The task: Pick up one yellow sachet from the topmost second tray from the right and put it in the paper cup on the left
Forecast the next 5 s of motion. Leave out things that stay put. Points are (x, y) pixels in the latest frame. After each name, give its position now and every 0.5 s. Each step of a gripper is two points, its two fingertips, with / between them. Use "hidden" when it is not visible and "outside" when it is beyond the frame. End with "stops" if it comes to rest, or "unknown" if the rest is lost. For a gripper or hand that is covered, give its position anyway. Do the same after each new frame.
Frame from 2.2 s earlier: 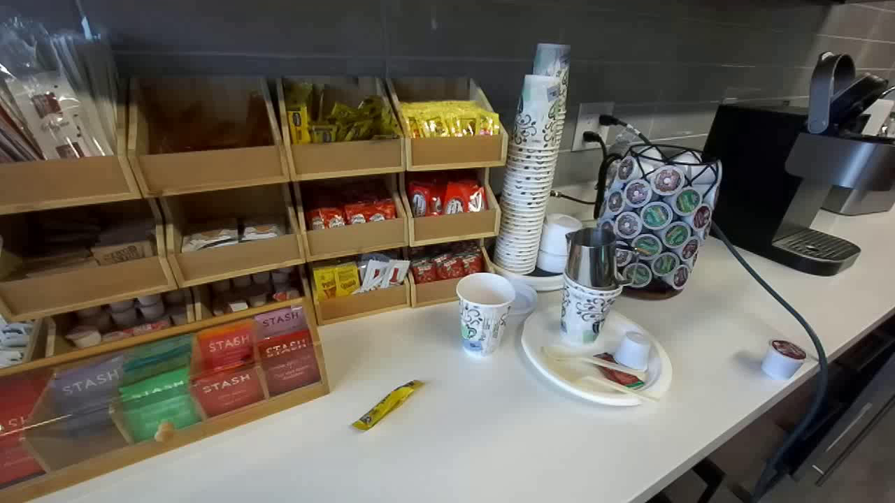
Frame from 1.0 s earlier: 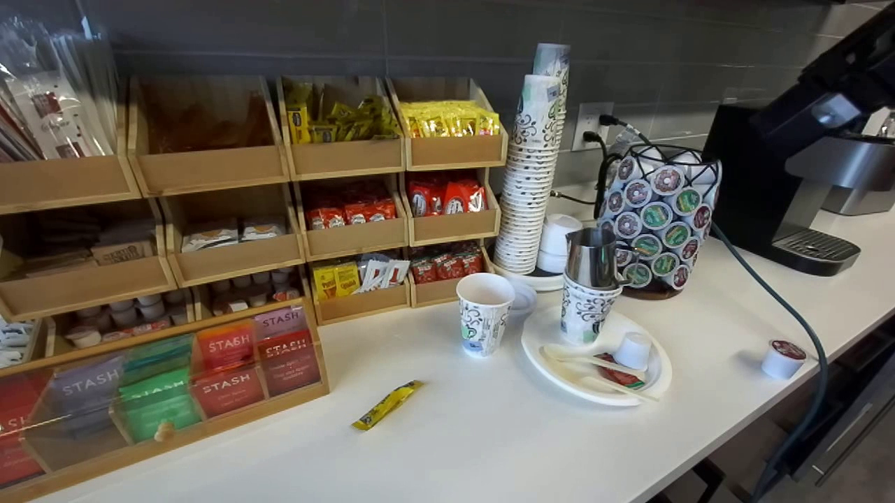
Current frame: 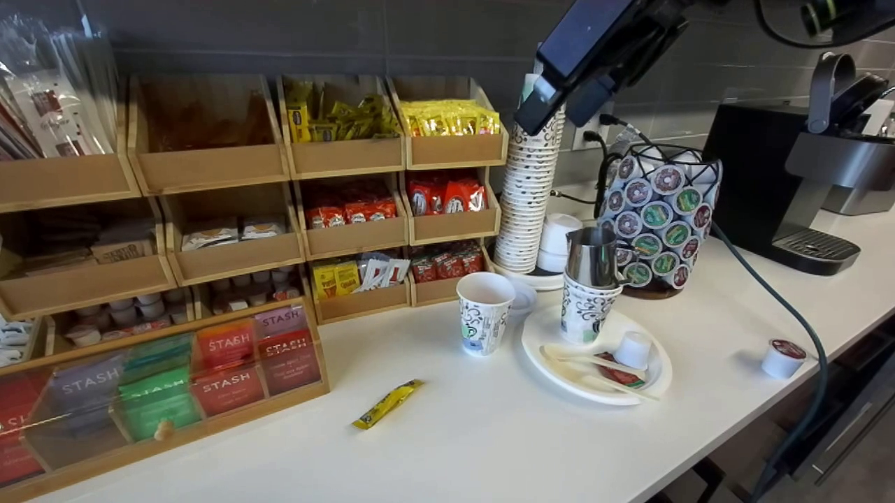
gripper: (570, 121)/(526, 130) (585, 117)/(532, 123) (575, 102)/(507, 105) (567, 106)/(496, 102) (552, 92)/(481, 85) (516, 117)/(448, 118) (488, 143)/(424, 144) (435, 115)/(375, 117) (429, 100)/(377, 105) (418, 109)/(380, 113) (399, 104)/(379, 107)

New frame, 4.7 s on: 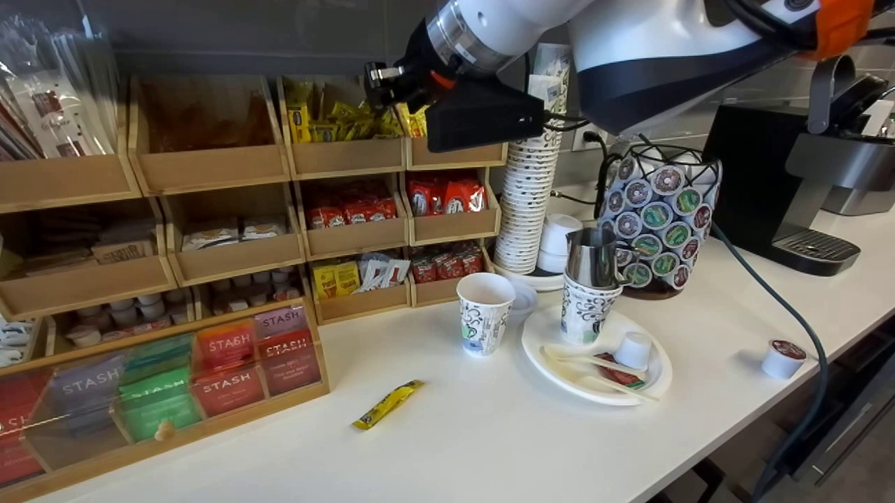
yellow sachet: (379, 119) (379, 119) (379, 119) (379, 119) (392, 109) (423, 99) (480, 102) (520, 136) (536, 163) (527, 230) (503, 278)
gripper: (408, 106)/(376, 109) (397, 107)/(380, 110) (388, 112)/(378, 114) (387, 109)/(386, 109) (398, 86)/(397, 86) (447, 78)/(446, 78) (512, 74)/(512, 73) (545, 107)/(545, 107) (565, 137)/(565, 138) (540, 207)/(540, 207) (524, 270)/(524, 270)

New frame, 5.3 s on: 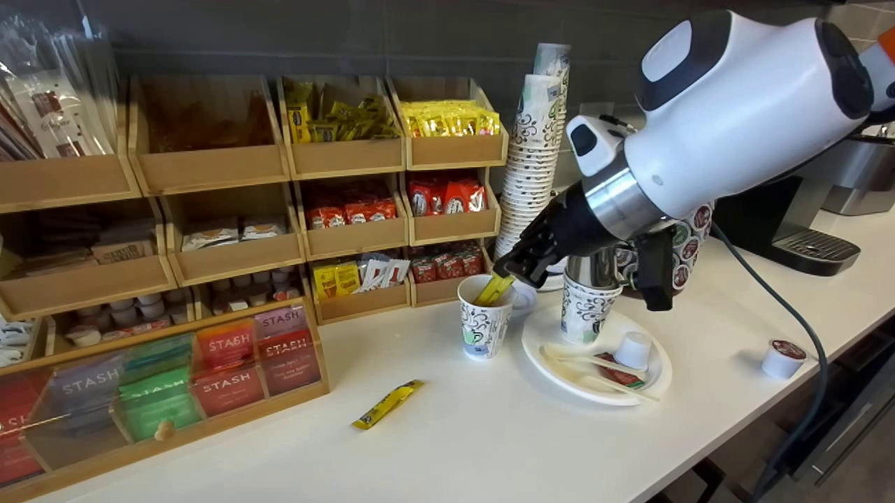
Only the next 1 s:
gripper: (499, 268)/(498, 272) (501, 220)/(484, 245) (627, 147)/(593, 172)

